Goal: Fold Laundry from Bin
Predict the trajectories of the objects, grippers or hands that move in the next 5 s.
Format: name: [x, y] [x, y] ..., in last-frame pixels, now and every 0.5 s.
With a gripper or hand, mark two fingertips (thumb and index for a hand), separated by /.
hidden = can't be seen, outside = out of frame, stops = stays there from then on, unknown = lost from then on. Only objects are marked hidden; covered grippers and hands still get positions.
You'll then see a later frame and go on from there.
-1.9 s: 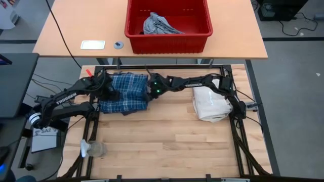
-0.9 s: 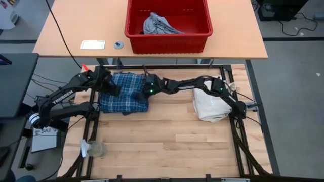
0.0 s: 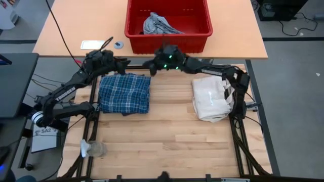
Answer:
red plastic bin: [168, 24] [168, 24] [168, 24] [168, 24] [168, 24] [168, 24] [165, 30] [162, 35] [161, 41] [164, 45] [162, 45]
grey-blue t-shirt: [159, 27] [159, 27] [159, 27] [159, 27] [159, 27] [159, 27] [156, 34] [153, 41] [155, 51] [156, 52] [156, 53]
black garment: [151, 31] [151, 31] [151, 31] [151, 31] [151, 31] [151, 31] [147, 37] [144, 43] [142, 50] [144, 53] [144, 53]
hand on the left: outside outside [109, 171]/[115, 173] [105, 152]/[110, 152] [111, 142]/[117, 141] [114, 144]/[119, 143] [109, 157]/[114, 156] [104, 171]/[109, 169] outside outside [120, 170]/[128, 171]
hand on the right: outside outside [211, 169]/[204, 174] [224, 155]/[217, 157] [240, 146]/[232, 145] [228, 140]/[221, 137] [226, 154]/[218, 151] [223, 168]/[216, 166] outside outside outside
robot's left gripper: [127, 59]/[131, 61] [131, 44]/[135, 46] [130, 33]/[135, 34] [119, 27]/[126, 26] [124, 29]/[130, 27] [128, 31]/[134, 30] [129, 31]/[131, 30] [124, 44]/[126, 43] [120, 59]/[126, 61] [114, 47]/[122, 51] [140, 34]/[146, 37]
robot's right gripper: [143, 64]/[145, 62] [164, 40]/[166, 39] [179, 32]/[184, 32] [193, 23]/[199, 23] [208, 20]/[214, 21] [203, 30]/[208, 32] [199, 32]/[200, 33] [196, 42]/[198, 43] [198, 61]/[202, 61] [204, 57]/[210, 58] [197, 35]/[201, 35]

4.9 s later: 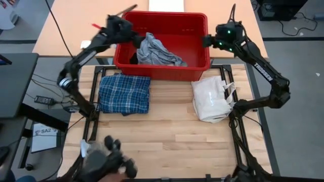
grey-blue t-shirt: [156, 54] [156, 53] [155, 53] [152, 45] [152, 43] [154, 48] [161, 89] [158, 124] [155, 126] [152, 128] [154, 132]
hand on the left: [119, 173]/[126, 175] [127, 158]/[134, 158] [130, 154]/[136, 152] [122, 169]/[128, 167] outside outside outside outside outside outside outside
robot's left gripper: [139, 33]/[145, 37] [140, 41]/[147, 44] [142, 47]/[144, 48] [144, 19]/[144, 19] [149, 16]/[149, 16] [150, 37]/[150, 37] [161, 112]/[160, 112] [146, 148]/[146, 149] [135, 157]/[135, 158] [129, 164]/[130, 165] [130, 164]/[130, 165]
robot's right gripper: [200, 38]/[205, 38] [188, 37]/[192, 36] [191, 36]/[194, 36] [186, 39]/[189, 39] [179, 44]/[182, 43] [184, 48]/[185, 44] [199, 72]/[200, 68] [201, 92]/[202, 88] [176, 121]/[176, 116] [160, 140]/[159, 133] [157, 141]/[157, 140]

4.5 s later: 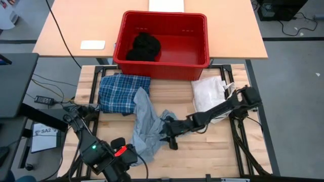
grey-blue t-shirt: [152, 128] [154, 132] [156, 136] [168, 146] stops
robot's left gripper: [129, 164]/[130, 165] [130, 164]/[130, 165] [133, 168]/[134, 169] outside [139, 172]/[143, 174] [146, 153]/[151, 156] [154, 133]/[157, 137] [146, 115]/[149, 119] [134, 119]/[137, 121] [135, 134]/[140, 135] [142, 141]/[147, 143]
robot's right gripper: [160, 140]/[159, 133] [157, 141]/[157, 140] [189, 149]/[189, 149] [227, 178]/[227, 178] outside/[217, 176] [194, 159]/[194, 151] [195, 157]/[196, 149] [189, 149]/[191, 142] [183, 141]/[185, 135] [179, 135]/[184, 131] [179, 138]/[183, 137]

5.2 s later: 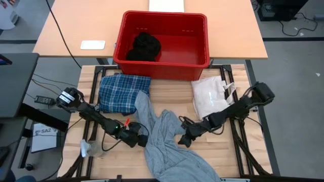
grey-blue t-shirt: [169, 148] [172, 145] [176, 142] [180, 140] [182, 139] [182, 139] [182, 139] [183, 139] [183, 140] [180, 122] [176, 106]
robot's left gripper: [143, 141]/[146, 142] [144, 145]/[145, 145] [150, 137]/[150, 137] [142, 128]/[145, 129] [148, 122]/[152, 122] [153, 128]/[157, 126] [152, 120]/[158, 118] [152, 121]/[153, 121] [164, 124]/[164, 124] [151, 108]/[151, 108] [135, 94]/[135, 94]
robot's right gripper: [177, 143]/[180, 139] [170, 150]/[172, 147] [182, 136]/[183, 136] [208, 124]/[208, 124] [207, 127]/[207, 127] [207, 127]/[207, 127] [206, 127]/[206, 127] [205, 127]/[205, 127] [204, 126]/[204, 126] [210, 106]/[210, 106] [218, 86]/[218, 86]

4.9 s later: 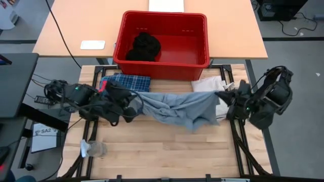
grey-blue t-shirt: [178, 108] [169, 102] [162, 101] [171, 103] [174, 80] [171, 110] [171, 138] [172, 152] [173, 146] [173, 142] [173, 141]
clear spray bottle: [94, 149] [94, 149] [94, 149] [94, 149] [94, 149] [94, 149] [94, 149] [95, 146] [100, 134] [106, 117] [108, 114]
robot's left gripper: [137, 96]/[137, 96] [123, 80]/[123, 80] [116, 80]/[116, 80] [117, 83]/[117, 83] [123, 67]/[123, 67] [118, 116]/[118, 116] [118, 161]/[118, 161] [115, 169]/[115, 169] [118, 134]/[118, 134] [122, 123]/[123, 123] [121, 119]/[127, 122]
robot's right gripper: [215, 92]/[215, 92] [221, 80]/[221, 80] [217, 98]/[217, 98] [224, 86]/[224, 86] [237, 64]/[237, 64] [230, 111]/[230, 111] [225, 161]/[225, 161] [229, 177]/[229, 177] [225, 144]/[225, 144] [222, 135]/[223, 135] [218, 131]/[221, 130]

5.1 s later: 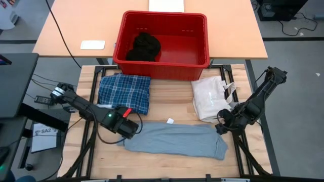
grey-blue t-shirt: [173, 141] [173, 141] [173, 141] [173, 141] [173, 141] [173, 141] [173, 141] [173, 141] [173, 140] [178, 139] [183, 142]
clear spray bottle: [108, 114] [109, 116] [103, 124] [98, 132] [94, 140] [93, 146] [92, 153] [92, 156] stops
robot's left gripper: [122, 120]/[128, 123] [139, 110]/[144, 114] [135, 102]/[139, 106] [121, 116]/[126, 118] [113, 133]/[118, 134] [119, 152]/[123, 153] [142, 139]/[145, 141] [146, 157]/[149, 160] [147, 160]/[151, 160] [146, 152]/[150, 152] [150, 147]/[155, 146]
robot's right gripper: [217, 132]/[220, 131] [210, 130]/[213, 129] [206, 131]/[208, 130] [205, 139]/[208, 138] [206, 141]/[209, 139] [206, 144]/[207, 142] [186, 142]/[186, 138] [163, 129]/[163, 124] [160, 129]/[159, 123] [174, 128]/[174, 126] [171, 125]/[173, 119]

